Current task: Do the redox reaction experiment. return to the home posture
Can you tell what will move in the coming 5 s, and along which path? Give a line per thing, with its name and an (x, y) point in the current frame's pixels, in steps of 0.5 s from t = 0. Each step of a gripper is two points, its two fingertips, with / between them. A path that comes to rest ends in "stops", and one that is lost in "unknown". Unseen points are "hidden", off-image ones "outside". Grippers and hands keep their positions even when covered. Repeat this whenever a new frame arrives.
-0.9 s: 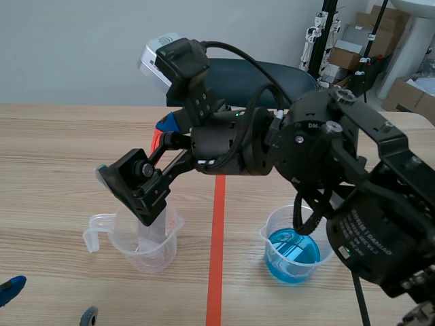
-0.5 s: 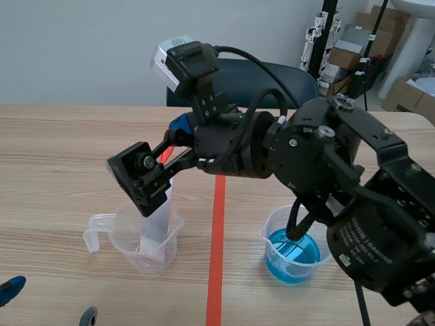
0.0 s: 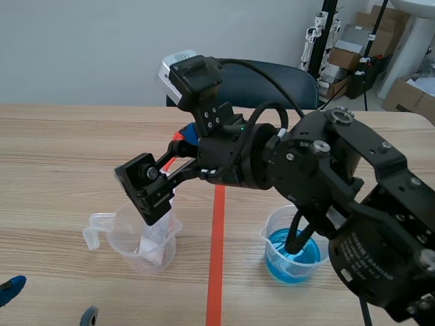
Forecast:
robot's left gripper: (27, 287)/(87, 313) (27, 286)/(87, 312) outside/(68, 325) outside outside/(24, 239) outside/(35, 255) outside/(47, 251) outside/(48, 253) (4, 181)/(57, 255) (13, 182)/(60, 258) (13, 182)/(60, 258)
robot's right gripper: (126, 168)/(183, 137) (138, 144)/(195, 115) (209, 105)/(265, 83) (322, 104)/(382, 77) (387, 116)/outside (387, 113)/outside (414, 112)/outside (361, 124)/outside (337, 144)/(420, 81) (344, 156)/(425, 96) (345, 157)/(425, 98)

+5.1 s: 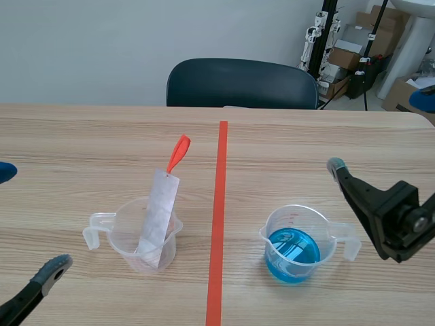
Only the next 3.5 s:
robot's left gripper: (13, 182)/(60, 258) (13, 182)/(60, 258) (13, 181)/(60, 258) (9, 177)/(58, 252) (9, 177)/(58, 252) (8, 175)/(58, 251) (7, 172)/(57, 250) (5, 170)/(56, 247)

